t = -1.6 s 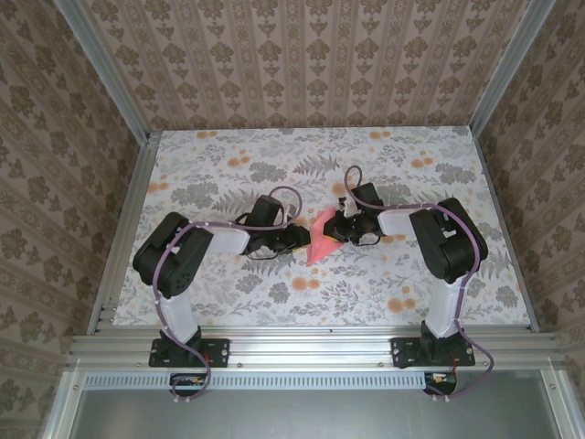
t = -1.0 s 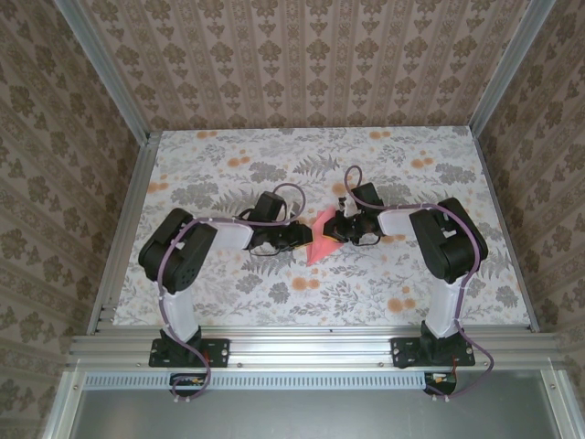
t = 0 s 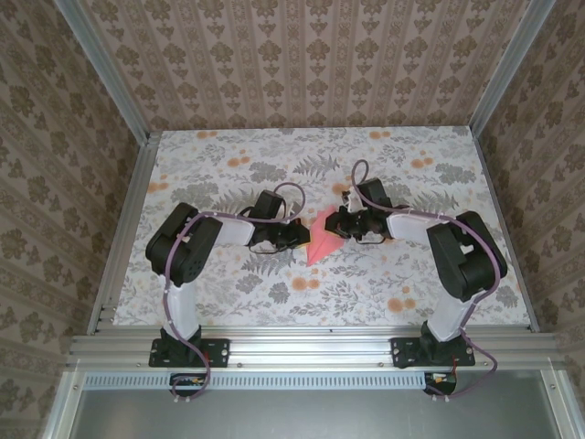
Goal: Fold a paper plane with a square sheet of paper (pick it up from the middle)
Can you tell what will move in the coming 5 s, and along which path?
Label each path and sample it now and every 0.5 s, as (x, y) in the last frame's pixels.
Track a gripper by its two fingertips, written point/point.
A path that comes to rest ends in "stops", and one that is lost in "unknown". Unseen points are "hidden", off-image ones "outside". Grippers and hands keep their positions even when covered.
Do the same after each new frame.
robot's right gripper: (323, 229)/(324, 230) (312, 246)/(313, 246) (310, 253)/(310, 253) (309, 254)/(310, 254) (304, 258)/(305, 258) (304, 257)/(305, 257) (306, 261)/(306, 261) (325, 226)/(326, 226) (322, 237)/(323, 238) (322, 222)/(322, 222) (325, 229)/(326, 229)

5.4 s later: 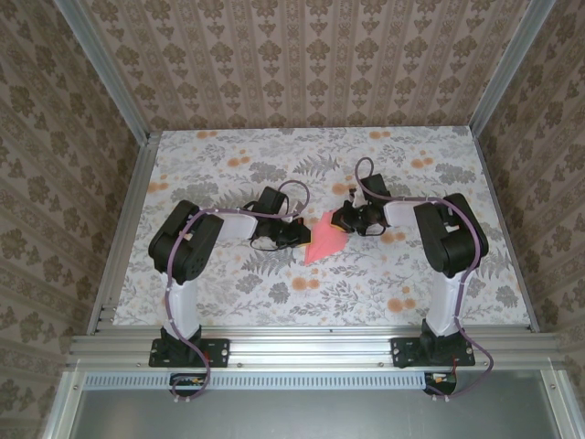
robot's right gripper: (331, 224)/(332, 224) (334, 220)/(335, 221) (338, 212)/(339, 213) (342, 206)/(343, 207) (322, 233)/(323, 234) (322, 235)/(323, 236) (317, 244)/(318, 244) (314, 251)/(315, 251) (318, 243)/(319, 243) (324, 234)/(325, 235) (327, 214)/(329, 215)

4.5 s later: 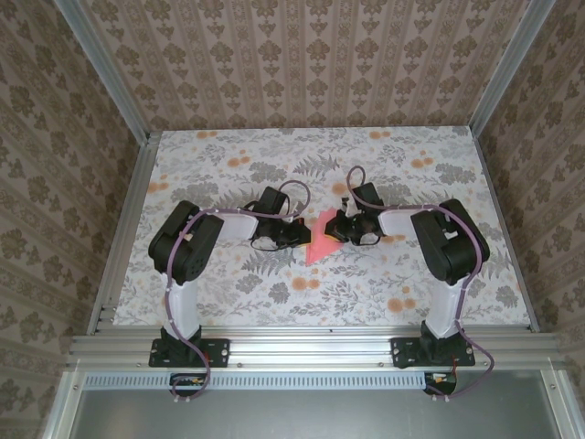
pink folded paper: (326, 235) (326, 235) (326, 236) (326, 238) (326, 244) stops
robot's left gripper: (311, 243)/(311, 242) (311, 243)/(311, 242) (311, 243)/(311, 243) (311, 243)/(311, 243) (310, 252)/(310, 252) (305, 256)/(310, 254) (308, 238)/(313, 237) (311, 245)/(314, 244) (309, 251)/(311, 251) stops
robot's right gripper: (325, 234)/(325, 234) (327, 214)/(329, 215) (333, 217)/(335, 219) (334, 215)/(336, 216) (343, 222)/(349, 226) (348, 250)/(355, 255) (348, 250)/(355, 255) (345, 250)/(352, 256) (340, 253)/(348, 259) (336, 252)/(344, 258) (333, 249)/(341, 255)

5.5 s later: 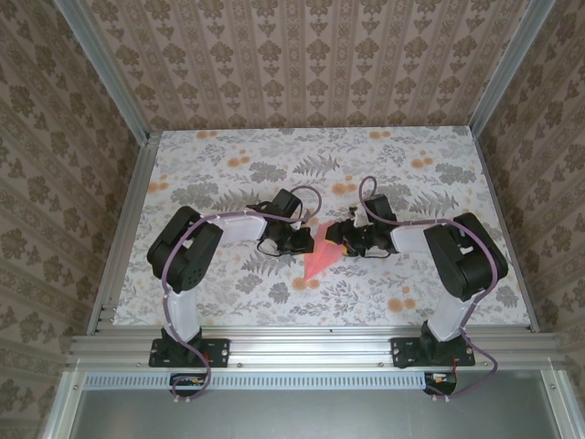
pink folded paper: (324, 248) (323, 247) (334, 247) (347, 246) (351, 250) (318, 269) (306, 274) (299, 273) (295, 272) (297, 271) (301, 269)
robot's left gripper: (310, 252)/(312, 252) (310, 252)/(312, 251) (310, 252)/(312, 252) (288, 231)/(293, 229) (255, 234)/(261, 232) (240, 239)/(248, 235) (233, 242)/(241, 237) (232, 248)/(243, 243) (248, 258)/(260, 254) (266, 258)/(278, 255) (273, 256)/(286, 253)
robot's right gripper: (323, 239)/(331, 246) (321, 241)/(325, 245) (323, 242)/(324, 243) (349, 219)/(350, 219) (343, 237)/(344, 236) (311, 256)/(313, 255) (293, 267)/(303, 261) (275, 266)/(297, 257) (294, 275)/(297, 275) (299, 273)/(302, 273) (309, 270)/(311, 270)

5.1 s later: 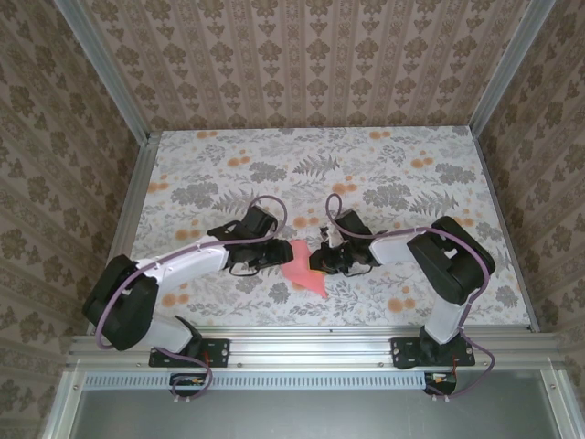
robot's left gripper: (274, 260)/(289, 256) (275, 270)/(290, 264) (286, 267)/(295, 262) (293, 261)/(293, 261) (288, 253)/(288, 253) stops
robot's right gripper: (309, 268)/(311, 269) (309, 266)/(311, 268) (308, 266)/(311, 268) (311, 263)/(316, 265) (315, 262)/(324, 259) (306, 275)/(314, 267) (308, 277)/(316, 267) (300, 286)/(308, 272) (297, 277)/(303, 266) (292, 282)/(300, 267) (296, 274)/(301, 265)

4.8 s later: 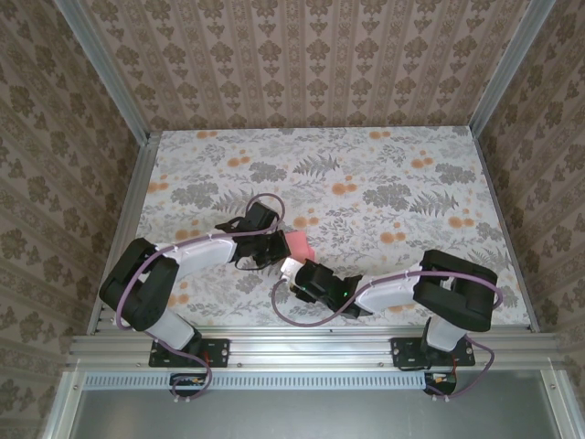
pink folded paper: (301, 257) (302, 257) (303, 256) (307, 252) (313, 249) (314, 250) (314, 250) (316, 250) (318, 251) (324, 250) (328, 250)
robot's left gripper: (287, 254)/(287, 254) (286, 255)/(287, 255) (279, 253)/(289, 247) (275, 246)/(287, 239) (286, 245)/(297, 240) (294, 243)/(305, 239) (298, 243)/(309, 239) (303, 244)/(313, 240) (308, 243)/(318, 239) (309, 242)/(318, 239) (313, 241)/(318, 238)
robot's right gripper: (295, 279)/(302, 266) (297, 270)/(299, 266) (301, 269)/(302, 269) (310, 264)/(311, 264) (313, 259)/(314, 259) (313, 260)/(313, 260) (313, 261)/(313, 261) (314, 259)/(314, 260) (314, 260)/(317, 261) (320, 262)/(327, 263) (322, 264)/(337, 259)

